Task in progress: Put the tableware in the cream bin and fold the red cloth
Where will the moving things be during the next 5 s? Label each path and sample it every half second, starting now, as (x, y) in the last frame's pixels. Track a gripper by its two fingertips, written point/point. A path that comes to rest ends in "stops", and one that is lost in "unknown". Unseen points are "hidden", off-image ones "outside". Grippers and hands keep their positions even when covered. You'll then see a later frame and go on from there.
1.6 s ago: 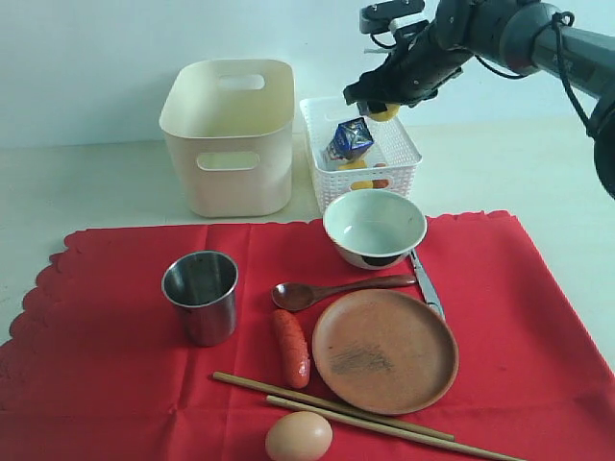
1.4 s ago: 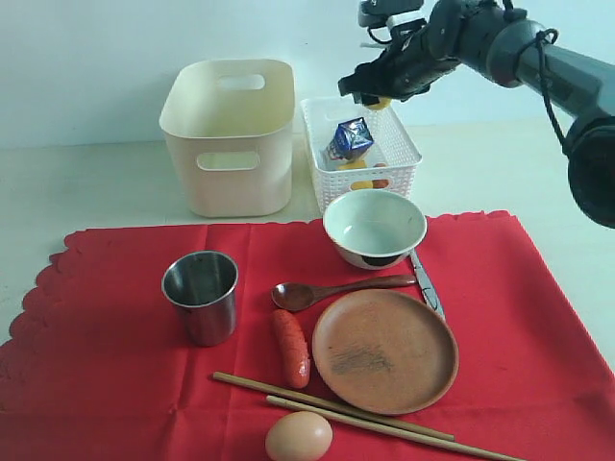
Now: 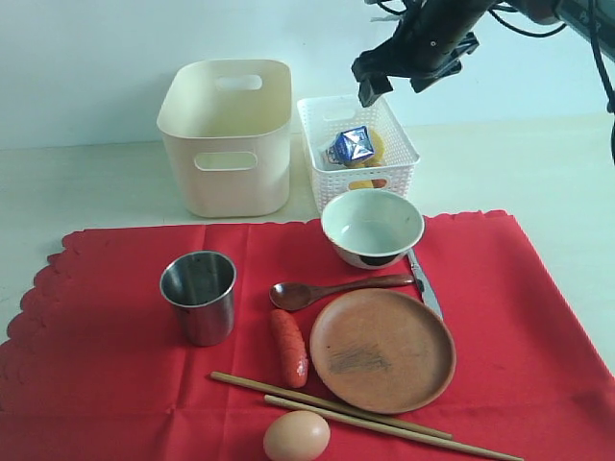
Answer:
red sausage: (288, 348) (288, 348) (288, 348) (288, 348) (288, 348) (289, 347) (291, 345) (294, 342) (321, 275) (348, 207) (375, 140)
robot's right gripper: (363, 99)/(413, 86) (350, 110)/(397, 103) (352, 109)/(398, 103) (378, 86)/(429, 78) (384, 136)/(442, 121) (285, 279)/(339, 238) (257, 344)/(305, 299) (272, 346)/(296, 323) (273, 344)/(295, 322) (259, 249)/(286, 227) (346, 136)/(373, 120)

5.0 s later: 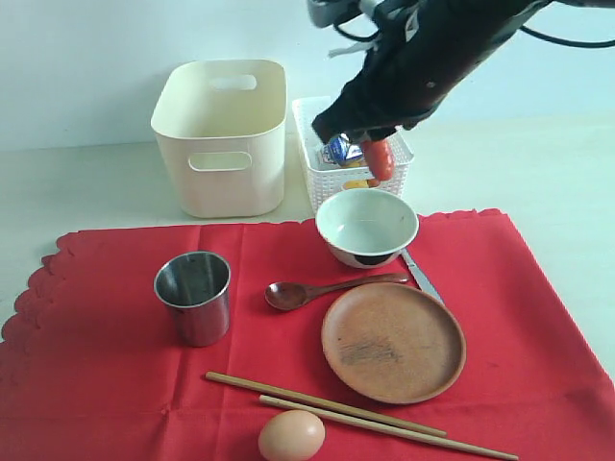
red sausage: (375, 140) (388, 88) (373, 127) (376, 145) (376, 151) (376, 151) (376, 151) hidden hidden hidden (376, 151)
robot's right gripper: (346, 136)/(373, 120) (373, 75)/(399, 69) (357, 120)/(379, 112) (357, 131)/(383, 120) (363, 98)/(406, 81) (388, 84)/(431, 68) (354, 81)/(397, 74) (279, 222)/(318, 189) (248, 419)/(263, 346) (263, 441)/(267, 368) outside/(295, 402)

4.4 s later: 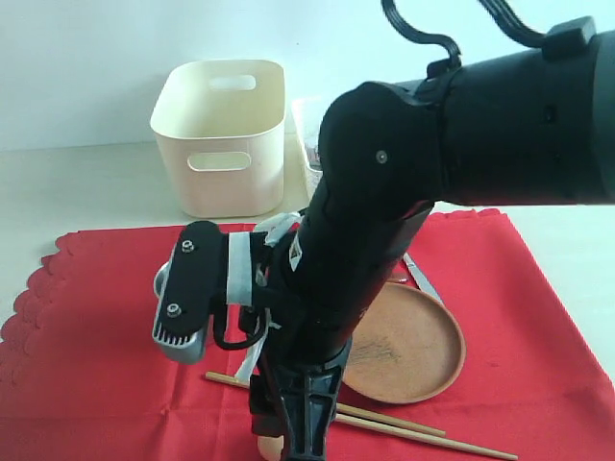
brown egg: (292, 436) (292, 436) (295, 379) (301, 285) (318, 219) (345, 172) (371, 126) (369, 158) (363, 163) stops
robot's right gripper: (262, 435)/(266, 361) outside/(290, 399) outside/(290, 419) (282, 376)/(288, 318) (346, 168)/(375, 132) (371, 109)/(405, 94) (352, 127)/(381, 117) (350, 160)/(377, 149) (344, 157)/(383, 140) (352, 137)/(392, 120) (354, 143)/(394, 130)

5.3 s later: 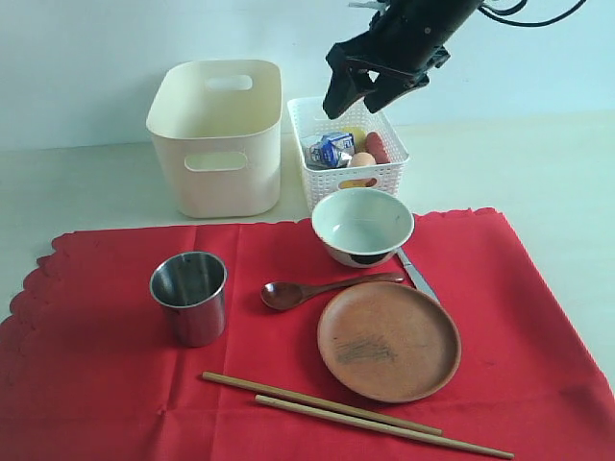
steel cup: (193, 298) (193, 298) (193, 298) (193, 298) (193, 298) (193, 298) (187, 295) (231, 140) (257, 66) (245, 96) (215, 158)
robot's right gripper: (326, 111)/(366, 107) (245, 135)/(287, 116) (243, 157)/(282, 133) (226, 212)/(266, 192) (211, 240)/(249, 221) (190, 286)/(226, 255) (204, 272)/(207, 270) (226, 126)/(229, 125) (284, 36)/(287, 36) (267, 82)/(269, 81) (260, 97)/(277, 89)

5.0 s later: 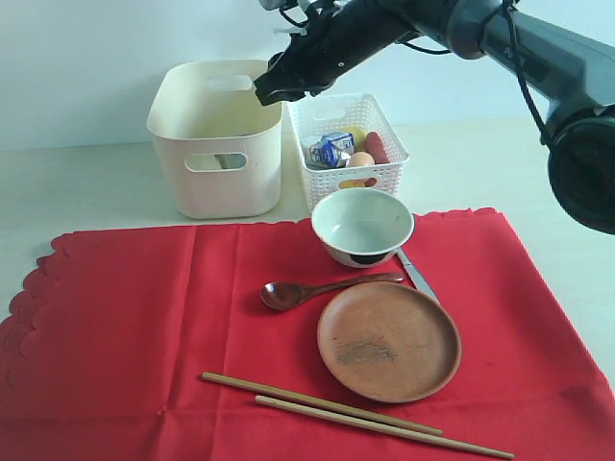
pale ceramic bowl: (364, 227) (364, 227) (364, 227) (364, 227) (364, 227) (360, 230) (360, 221) (326, 81) (273, 60) (267, 63) (262, 65)
robot's right gripper: (260, 97)/(277, 89) (298, 90)/(319, 81) (401, 73)/(401, 73) (459, 140)/(460, 139) (418, 203)/(443, 199) (391, 220)/(418, 219) (392, 212)/(395, 212) (360, 75)/(363, 75) (304, 52)/(307, 52) (263, 80)/(265, 80) (266, 67)/(269, 65)

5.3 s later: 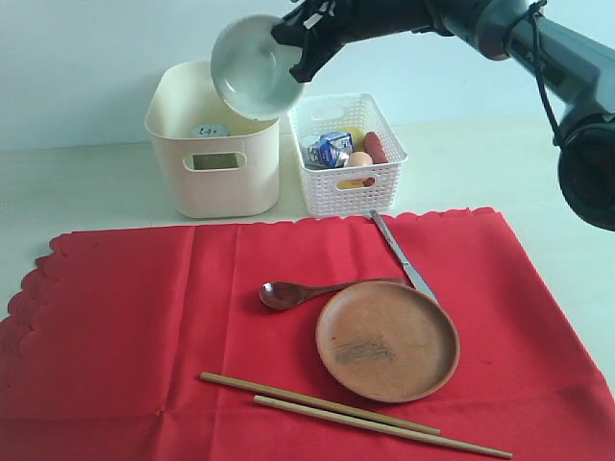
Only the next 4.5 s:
steel cup: (212, 156) (209, 156) (203, 156) (200, 158) (200, 162) stops
pale ceramic bowl: (258, 67) (242, 88) (234, 112) (232, 123) (230, 135) stops
robot's right gripper: (277, 34)/(279, 31) (264, 32)/(270, 20) (277, 3)/outside (393, 19)/(396, 18) (458, 64)/(458, 64) (491, 48)/(491, 48) (532, 99)/(533, 99) (510, 172)/(511, 172) (480, 172)/(481, 172) (460, 205)/(460, 205)

